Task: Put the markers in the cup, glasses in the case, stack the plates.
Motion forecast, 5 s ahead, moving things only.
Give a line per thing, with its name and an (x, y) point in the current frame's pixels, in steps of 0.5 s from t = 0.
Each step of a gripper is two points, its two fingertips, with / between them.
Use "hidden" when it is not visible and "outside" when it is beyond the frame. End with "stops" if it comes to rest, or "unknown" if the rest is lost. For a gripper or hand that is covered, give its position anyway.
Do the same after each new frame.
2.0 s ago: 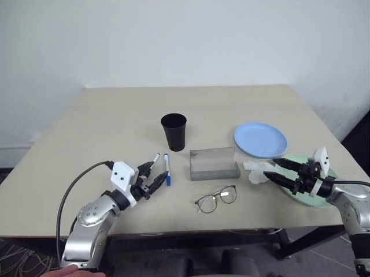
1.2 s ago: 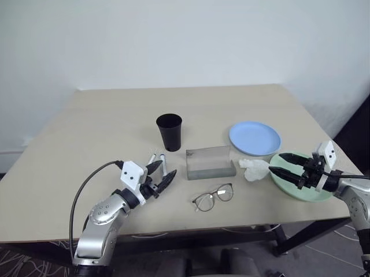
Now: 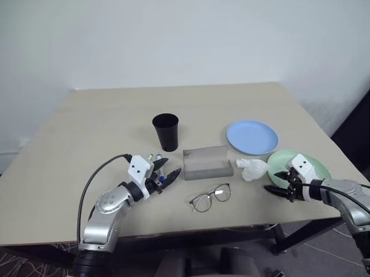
green plate: (299, 175) (298, 171) (303, 159) (308, 144) (276, 118) (248, 125) (241, 132) stops
crumpled white tissue: (252, 169) (251, 168) (249, 166) (246, 164) (242, 164) (244, 166) (246, 167) (244, 166) (244, 166) (245, 152) (247, 132)
eyeglasses: (211, 197) (210, 197) (208, 196) (205, 196) (201, 197) stops
gray glasses case: (207, 163) (206, 163) (203, 162) (199, 162) (195, 163) stops
marker with black cap: (144, 168) (143, 168) hidden hidden hidden hidden hidden (131, 172) stops
left gripper: (169, 159)/(182, 168) (169, 158)/(182, 168) (170, 157)/(183, 167) (171, 156)/(184, 166) (172, 155)/(184, 165) (171, 154)/(184, 163) (171, 154)/(183, 164) (182, 154)/(194, 165) (187, 158)/(198, 170) stops
right gripper: (274, 174)/(264, 186) (271, 175)/(265, 181) (277, 163)/(273, 168) (284, 150)/(281, 153) (261, 129)/(257, 133) (240, 131)/(237, 137) (239, 127)/(234, 137) (246, 145)/(244, 156) (244, 155)/(240, 167) (247, 145)/(243, 150) (253, 123)/(249, 127)

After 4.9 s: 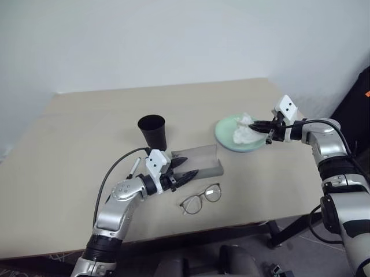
green plate: (241, 132) (240, 132) (240, 133) (240, 133) (245, 133) (248, 133) stops
crumpled white tissue: (247, 130) (247, 137) (248, 137) (247, 137) (252, 137) (254, 138) stops
eyeglasses: (202, 199) (201, 199) (201, 199) (201, 196) (204, 196) (206, 196) (208, 196) (207, 187) (209, 157) (207, 155) (206, 162)
left gripper: (188, 158)/(199, 170) (188, 158)/(199, 170) (188, 159)/(199, 171) (196, 167)/(204, 181) (199, 179)/(203, 193) (206, 185)/(209, 199) (210, 192)/(211, 195) (209, 183)/(210, 186) (210, 155)/(211, 158) (209, 153)/(210, 156) (208, 162)/(209, 164)
right gripper: (253, 122)/(249, 126) (254, 125)/(250, 131) (253, 118)/(243, 131) (243, 161)/(241, 178) (241, 159)/(237, 175) (241, 162)/(236, 178) (240, 167)/(237, 184) (240, 168)/(237, 185) (242, 170)/(239, 188) (233, 175)/(232, 195) (229, 181)/(228, 202)

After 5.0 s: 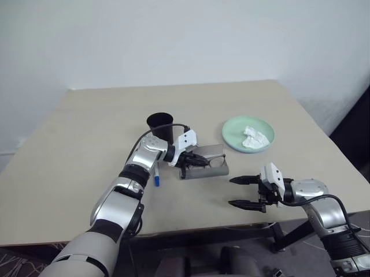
gray glasses case: (203, 162) (203, 162) (203, 163) (203, 163) (203, 163) (203, 169) (203, 173) stops
marker with blue cap: (156, 170) (156, 170) (156, 170) (156, 170) (156, 171) (156, 171) (157, 171) (159, 171) (160, 170) (166, 168) (169, 168)
left gripper: (208, 162)/(209, 164) (208, 164)/(208, 167) (209, 148)/(211, 156) (196, 121)/(201, 130) (199, 140)/(200, 142) (201, 155)/(202, 158) (197, 165)/(200, 168) (175, 165)/(183, 167) (152, 164)/(166, 165) (139, 162)/(159, 161) (138, 162)/(155, 162)
right gripper: (229, 181)/(228, 202) (229, 180)/(227, 201) (228, 179)/(226, 200) (242, 160)/(236, 177) (246, 158)/(239, 175) (248, 156)/(240, 173) (248, 155)/(241, 172) (244, 153)/(238, 171) (240, 152)/(236, 169) stops

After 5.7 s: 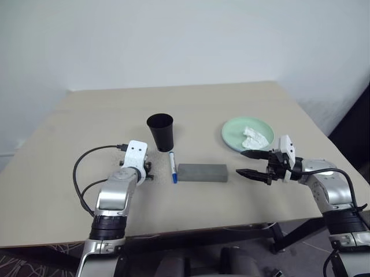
marker with black cap: (140, 168) (148, 161) (182, 128) (160, 87) hidden hidden hidden hidden hidden hidden hidden
left gripper: (138, 163)/(149, 164) (149, 157)/(153, 158) (184, 124)/(188, 127) (158, 82)/(164, 84) (157, 85)/(168, 86) (156, 88)/(172, 88) (158, 106)/(177, 106) (161, 136)/(177, 135) (164, 160)/(179, 158) (171, 158)/(180, 158) (179, 150)/(183, 151)
right gripper: (240, 152)/(236, 171) (241, 152)/(236, 170) (241, 149)/(236, 166) (242, 140)/(236, 156) stops

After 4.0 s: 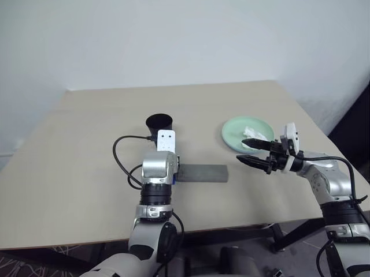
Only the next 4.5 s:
marker with blue cap: (173, 168) hidden hidden hidden (159, 71) (154, 88) hidden hidden (158, 130) (158, 130)
left gripper: (164, 160)/(179, 158) (171, 158)/(180, 158) (179, 150)/(183, 151) (176, 106)/(181, 107) (156, 63)/(162, 64) (150, 81)/(158, 82) (146, 87)/(161, 91) (147, 110)/(159, 116) (147, 134)/(158, 141) (149, 144)/(158, 151)
right gripper: (242, 141)/(236, 156) (241, 140)/(236, 156) (241, 140)/(236, 156) (241, 140)/(235, 156) (240, 139)/(235, 156) (240, 138)/(235, 155) (242, 139)/(236, 155) (251, 143)/(244, 158) (260, 146)/(252, 161) (265, 149)/(257, 164)

